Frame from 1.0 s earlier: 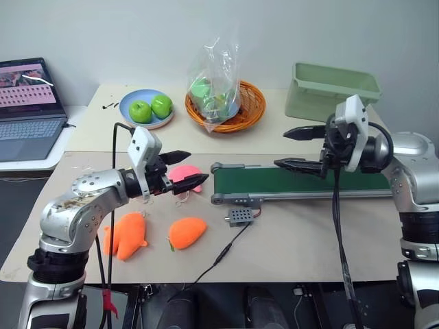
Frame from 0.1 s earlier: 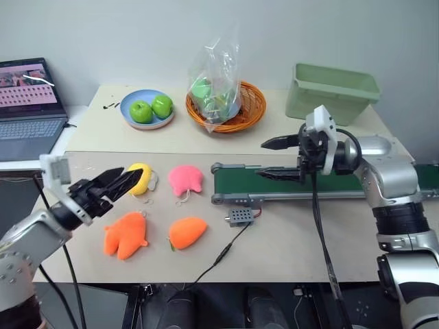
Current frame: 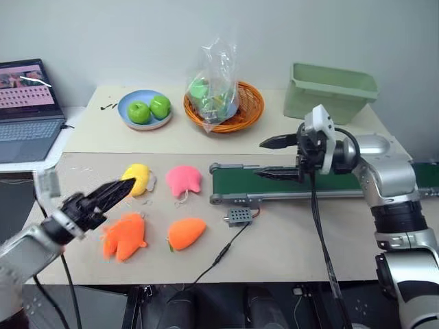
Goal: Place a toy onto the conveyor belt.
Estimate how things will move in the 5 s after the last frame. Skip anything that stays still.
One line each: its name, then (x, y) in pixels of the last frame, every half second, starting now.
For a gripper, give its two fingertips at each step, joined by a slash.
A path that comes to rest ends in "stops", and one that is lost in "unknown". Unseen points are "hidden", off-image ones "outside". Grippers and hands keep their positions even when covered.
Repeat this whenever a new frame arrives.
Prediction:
orange plush fish: (126, 234) (126, 234) (126, 234) (150, 203) (174, 172) (202, 156) (213, 164) (223, 173) (235, 178) (238, 188) (246, 184)
left gripper: (122, 180)/(136, 178) (111, 210)/(119, 220) (104, 234)/(106, 253) (131, 203)/(132, 217) (158, 172)/(157, 180) (192, 155)/(190, 159) (205, 164)/(203, 168) (217, 173)/(215, 177) (232, 172)/(229, 189) (225, 165)/(222, 193) (205, 134)/(217, 165)
right gripper: (259, 145)/(253, 171) (262, 146)/(257, 172) (267, 146)/(261, 173) (269, 145)/(263, 172) (272, 144)/(265, 172) (274, 144)/(267, 171) (278, 142)/(269, 170) (282, 141)/(272, 169) (285, 140)/(275, 167) stops

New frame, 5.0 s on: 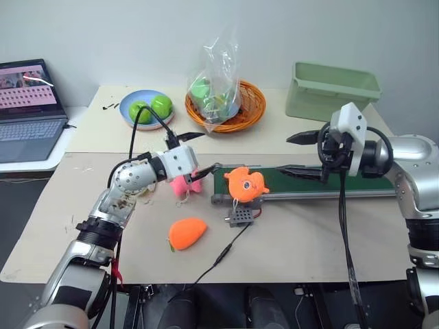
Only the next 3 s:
orange plush fish: (246, 184) (278, 185) (314, 185) (352, 185) (381, 184) hidden hidden
left gripper: (205, 134)/(217, 165) (195, 154)/(209, 180) (190, 163)/(206, 186) (185, 158)/(201, 181) (188, 157)/(205, 179) stops

